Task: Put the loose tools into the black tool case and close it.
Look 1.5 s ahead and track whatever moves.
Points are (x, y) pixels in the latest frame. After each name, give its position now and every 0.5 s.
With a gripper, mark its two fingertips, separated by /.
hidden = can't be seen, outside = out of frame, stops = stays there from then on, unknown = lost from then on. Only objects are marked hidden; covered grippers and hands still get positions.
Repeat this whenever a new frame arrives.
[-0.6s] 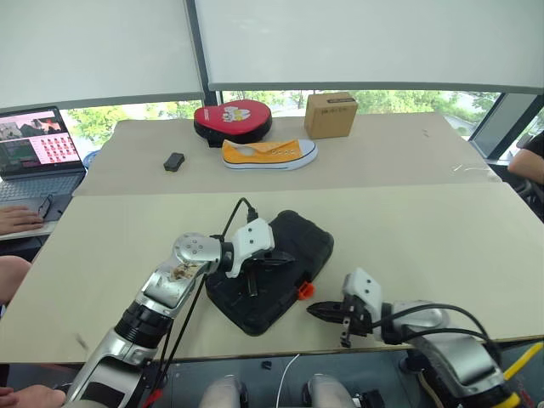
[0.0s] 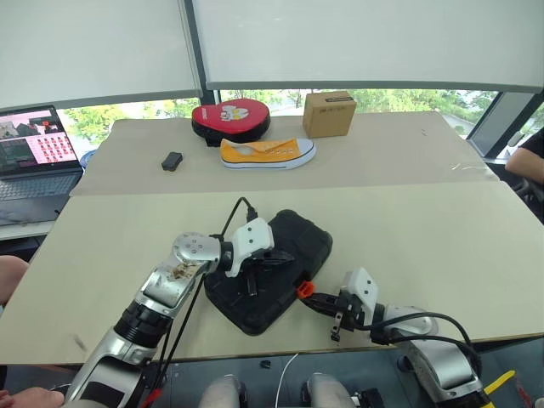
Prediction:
right gripper: (300, 299)/(301, 298) (299, 295)/(300, 294) (294, 282)/(295, 279) (313, 286)/(314, 285)

